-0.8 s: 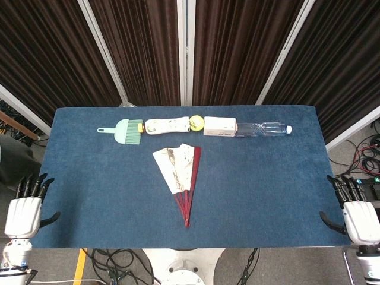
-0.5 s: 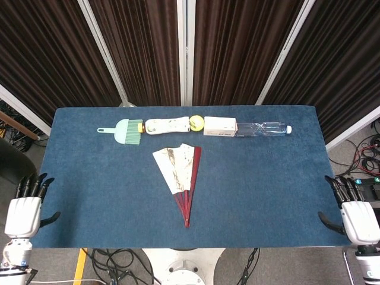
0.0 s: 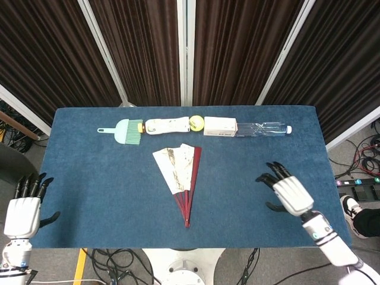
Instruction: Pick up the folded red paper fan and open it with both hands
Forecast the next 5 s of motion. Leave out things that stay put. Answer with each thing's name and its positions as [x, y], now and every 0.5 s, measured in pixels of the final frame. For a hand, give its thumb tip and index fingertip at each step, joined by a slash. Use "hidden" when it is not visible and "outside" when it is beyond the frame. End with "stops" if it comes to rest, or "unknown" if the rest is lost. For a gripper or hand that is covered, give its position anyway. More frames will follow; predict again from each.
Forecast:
red folding paper fan: [180, 175] [180, 175] [180, 175] [176, 175] [176, 178] [174, 168] [170, 160] [155, 156] [153, 155] [166, 154] [175, 155]
left robot hand: [59, 213]/[53, 178] [57, 210]/[50, 176] [57, 210]/[49, 176] [56, 209]/[49, 175] [75, 194]/[69, 159] [121, 189]/[120, 153] [159, 182]/[162, 147] [167, 169]/[163, 144] [163, 161]/[154, 148] [145, 163]/[141, 154] [126, 164]/[126, 157]
right robot hand: [267, 203]/[256, 180] [215, 189]/[207, 174] [198, 188]/[189, 173] [189, 185]/[182, 177] [183, 181]/[176, 178] [181, 168]/[175, 162] [177, 157]/[171, 149] [166, 153]/[161, 144] [164, 153]/[157, 144] [176, 152]/[169, 144] [205, 164]/[198, 157]

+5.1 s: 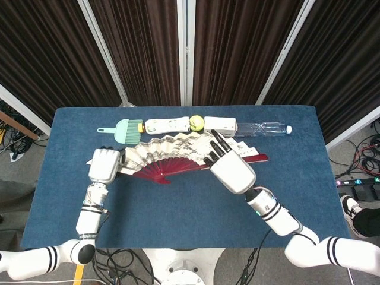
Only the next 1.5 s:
red folding paper fan: [177, 156] [187, 163] [196, 170] [200, 174]
left robot hand: [122, 164]/[123, 157] [129, 169]/[131, 159] [136, 176]/[141, 159] [140, 181]/[150, 157]
right robot hand: [211, 166]/[205, 160] [223, 177]/[217, 171] [234, 187]/[227, 177] [239, 193]/[230, 175]

